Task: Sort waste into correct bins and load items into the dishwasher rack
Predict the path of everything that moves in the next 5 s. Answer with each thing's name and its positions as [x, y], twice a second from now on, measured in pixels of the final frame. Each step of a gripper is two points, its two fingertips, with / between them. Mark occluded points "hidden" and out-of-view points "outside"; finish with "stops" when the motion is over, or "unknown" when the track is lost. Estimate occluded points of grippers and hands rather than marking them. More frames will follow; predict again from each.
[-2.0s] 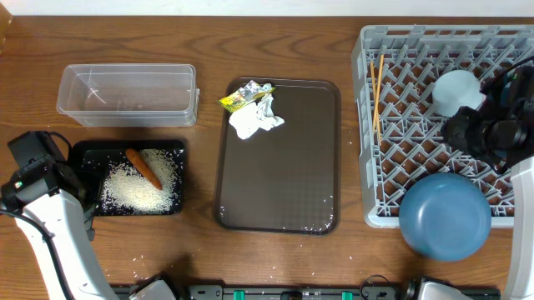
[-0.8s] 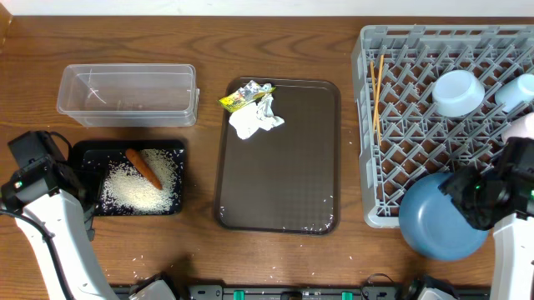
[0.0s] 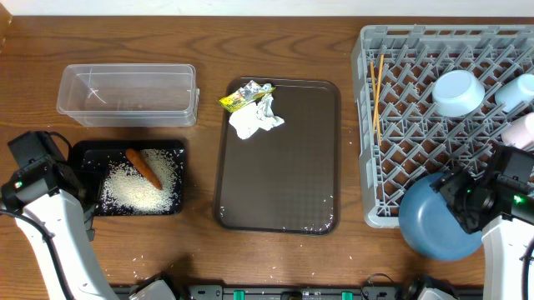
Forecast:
twisted white napkin: [269, 112] [269, 112] [269, 112] [269, 112] [269, 112] [269, 112] [269, 112] [269, 112] [269, 112] [269, 112] [267, 125]
robot's left gripper: [85, 225]/[96, 182] [85, 225]/[96, 182] [85, 225]/[96, 182] [85, 225]/[96, 182] [85, 225]/[96, 182] [85, 225]/[96, 182] [129, 200]/[137, 165] [209, 153]/[246, 140] [242, 115]/[278, 114] [259, 124]/[271, 124] [259, 138]/[260, 137]
robot's right gripper: [439, 182]/[460, 209] [434, 158]/[452, 182] [430, 126]/[457, 144] [317, 118]/[357, 115] [333, 74]/[379, 74] [462, 70]/[509, 90] [478, 73]/[525, 96] stops

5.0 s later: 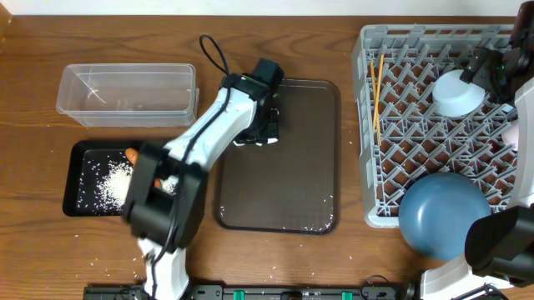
twisted white napkin: [267, 125] [243, 98] hidden hidden [156, 102] stops
crumpled white napkin: [244, 127] [244, 127] [244, 127] [244, 127] [244, 127] hidden hidden hidden [119, 104] stops
robot's left gripper: [259, 138]/[260, 137] [220, 85]/[221, 85] [127, 95]/[156, 73] [195, 107]/[225, 94] [233, 129]/[261, 125] [245, 139]/[246, 138] [172, 77]/[174, 76] [141, 99]/[168, 75] [236, 90]/[272, 81] [247, 95]/[280, 102] [249, 90]/[272, 108]

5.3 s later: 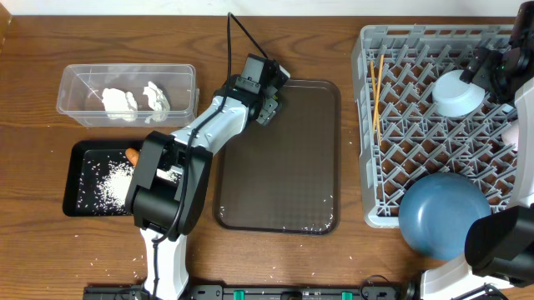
robot's left gripper: [250, 87]/[270, 104] [256, 89]/[271, 103] [262, 95]/[267, 99] [272, 74]/[272, 75] [148, 45]/[158, 45] [130, 79]/[160, 68] [111, 126]/[137, 103] [90, 143]/[121, 106] stops
robot's right gripper: [478, 74]/[524, 96] [478, 74]/[524, 96] [478, 74]/[524, 96] [478, 74]/[524, 96] [478, 74]/[524, 96] [478, 74]/[524, 96] [478, 74]/[524, 96] [481, 64]/[527, 88] [430, 87]/[465, 114] [471, 122]/[516, 157] [422, 181]/[459, 212]

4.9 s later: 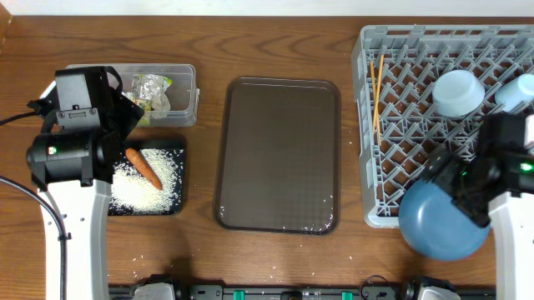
robot's right gripper: [428, 175]/[467, 207] [416, 187]/[449, 219] [417, 189]/[451, 221] [382, 159]/[418, 167] [379, 201]/[422, 190] [374, 213]/[415, 205] [371, 187]/[414, 167] [355, 184]/[395, 158] [364, 181]/[408, 163] [370, 179]/[415, 164] [370, 179]/[415, 164]

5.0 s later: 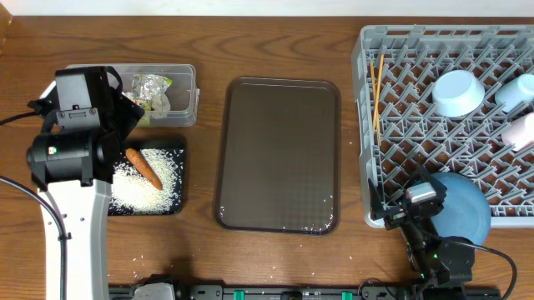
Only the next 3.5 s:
robot's left gripper: [89, 145]/[121, 106] [89, 146]/[121, 108] [108, 180]/[141, 147] [140, 184]/[173, 166] [137, 180]/[172, 166] stops

